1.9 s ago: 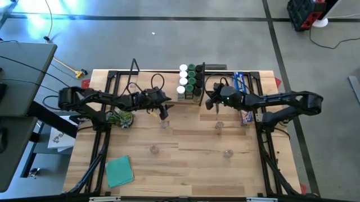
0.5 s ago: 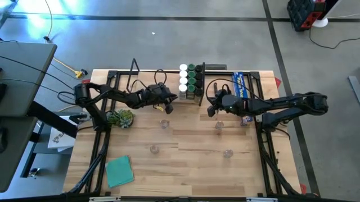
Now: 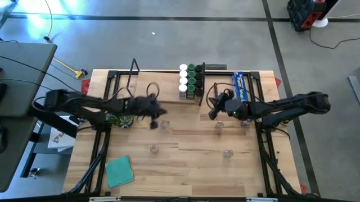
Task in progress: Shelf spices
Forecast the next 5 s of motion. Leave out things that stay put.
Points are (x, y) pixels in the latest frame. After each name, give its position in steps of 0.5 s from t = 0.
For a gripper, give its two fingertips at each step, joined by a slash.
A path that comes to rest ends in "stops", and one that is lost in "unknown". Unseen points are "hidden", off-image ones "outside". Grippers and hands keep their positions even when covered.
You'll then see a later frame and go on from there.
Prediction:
clear spice shaker: (164, 124) (164, 124) (164, 124) (164, 124) (167, 119) (170, 87) (172, 78) stops
robot's left gripper: (168, 109)/(169, 110) (153, 129)/(153, 132) (160, 118)/(162, 128) (164, 119)/(166, 128) (168, 121)/(169, 127) (170, 80)/(173, 86) (174, 72)/(177, 77) (173, 72)/(176, 77) (173, 72)/(177, 77) (167, 66)/(172, 74) (154, 105)/(155, 115)
robot's right gripper: (208, 98)/(208, 98) (208, 107)/(208, 107) stops

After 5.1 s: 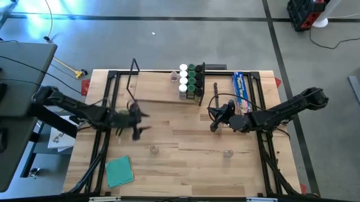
clear spice shaker: (154, 150) (154, 150) (154, 150) (155, 148) (163, 125) (170, 101) (174, 86) (174, 85) stops
robot's left gripper: (151, 113)/(153, 123) (148, 139)/(147, 150) (155, 146)/(154, 156) (156, 145)/(157, 153) (165, 130)/(165, 137) (172, 91)/(173, 96) (176, 83)/(178, 89) (175, 81)/(177, 88) (175, 79)/(177, 86) (173, 75)/(176, 83) (173, 90)/(174, 93)

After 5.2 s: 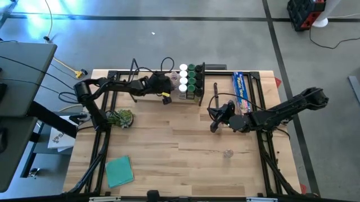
clear spice shaker: (219, 126) hidden (219, 126) (218, 127) (215, 130) hidden hidden hidden (217, 130) (201, 128) (181, 125)
robot's left gripper: (174, 88)/(174, 89) (173, 91)/(173, 92) (164, 110)/(164, 112) (161, 122)/(161, 123) (162, 122)/(162, 123) (163, 122)/(163, 123) (163, 123)/(163, 125) (164, 123)/(164, 124) (165, 125)/(165, 126) (161, 127)/(161, 128) (154, 127)/(154, 128)
robot's right gripper: (207, 108)/(207, 108) (206, 114)/(206, 114) (216, 128)/(216, 127) (217, 125)/(223, 118) (211, 131)/(215, 124) (227, 139)/(226, 130) (240, 153)/(237, 145) (239, 156)/(238, 149) (230, 136)/(233, 130) (181, 131)/(182, 125) (158, 131)/(159, 125)

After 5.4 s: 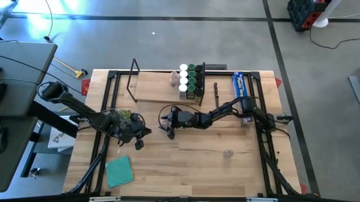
clear spice shaker: (165, 123) (165, 123) (165, 123) (167, 115) (173, 90) stops
robot's left gripper: (151, 130)/(151, 132) (155, 122)/(158, 130) (166, 120)/(169, 129) (171, 120)/(172, 125) (174, 88)/(177, 93) (174, 84)/(178, 90) (171, 94)/(173, 100) (173, 93)/(174, 95) (167, 106)/(168, 109) (163, 113)/(164, 116) (159, 118)/(160, 121)
robot's right gripper: (158, 127)/(160, 118) (169, 127)/(171, 117) (177, 127)/(180, 116) (189, 126)/(194, 115) (196, 123)/(203, 113) (197, 125)/(204, 114) (197, 124)/(204, 114) (197, 126)/(203, 115) (224, 160)/(224, 148) (230, 167)/(229, 157) (205, 142)/(205, 138)

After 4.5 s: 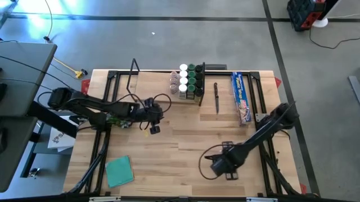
clear spice shaker: hidden hidden hidden hidden hidden hidden (162, 103) (167, 98) (172, 94) stops
robot's left gripper: (163, 113)/(164, 116) (159, 118)/(160, 121) (157, 120)/(157, 123) (157, 123)/(158, 127) (143, 110)/(148, 118) (149, 104)/(155, 112) (154, 106)/(157, 111) (170, 93)/(173, 98) (172, 90)/(175, 96) (170, 92)/(172, 99) (171, 94)/(173, 97)
robot's right gripper: (230, 167)/(229, 157) (205, 142)/(205, 138) (217, 133)/(218, 130) (185, 122)/(185, 120) (195, 129)/(196, 126) (196, 132)/(197, 130) (203, 133)/(203, 131) (203, 129)/(204, 127) stops

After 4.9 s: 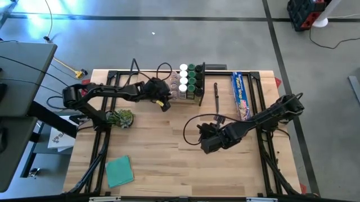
robot's left gripper: (171, 95)/(172, 97) (163, 98)/(163, 100) (137, 103)/(137, 104) (137, 106)/(137, 107) (141, 108)/(141, 109) stops
robot's right gripper: (204, 131)/(205, 128) (214, 127)/(215, 125) (220, 126)/(220, 124) (225, 123)/(224, 121) (226, 125)/(225, 123) (223, 116)/(223, 114) (220, 119)/(220, 117) (221, 126)/(221, 123) (221, 127)/(221, 124) (229, 125)/(229, 122) (228, 125)/(228, 123)

